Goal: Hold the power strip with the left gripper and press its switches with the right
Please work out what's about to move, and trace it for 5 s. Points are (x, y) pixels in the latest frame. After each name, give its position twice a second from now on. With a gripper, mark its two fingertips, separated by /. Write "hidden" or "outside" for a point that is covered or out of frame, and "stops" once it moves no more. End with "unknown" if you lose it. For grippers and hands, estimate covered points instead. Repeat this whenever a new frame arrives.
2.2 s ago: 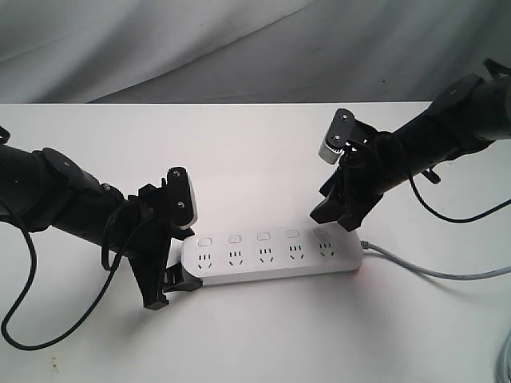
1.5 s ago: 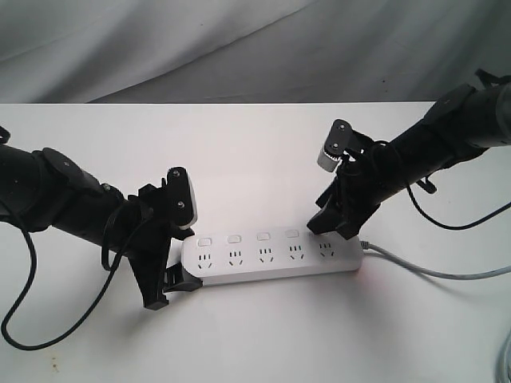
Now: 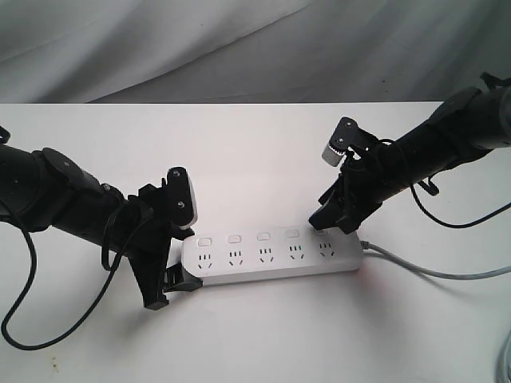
robot's right gripper: (314, 228)/(323, 208) (316, 230)/(324, 210) (315, 236)/(323, 217) (320, 220)/(329, 199) (334, 127)/(344, 104) (389, 120)/(389, 120) (440, 185)/(440, 185) (470, 156)/(470, 156) outside outside outside

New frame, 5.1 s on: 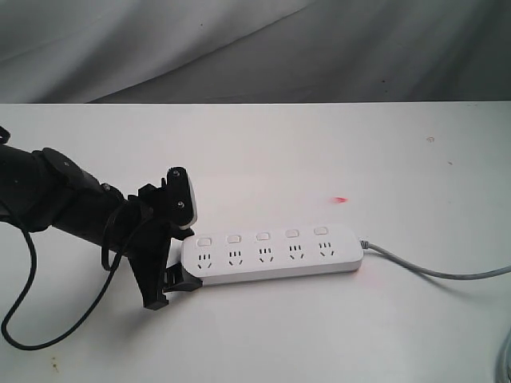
white power strip: (272, 255) (272, 255) (268, 246) (264, 239) stops
robot's left gripper: (192, 238)/(199, 285) (192, 238)/(199, 285) (192, 238)/(199, 285) (182, 208)/(204, 263) (148, 62)/(173, 93) outside outside outside outside outside outside

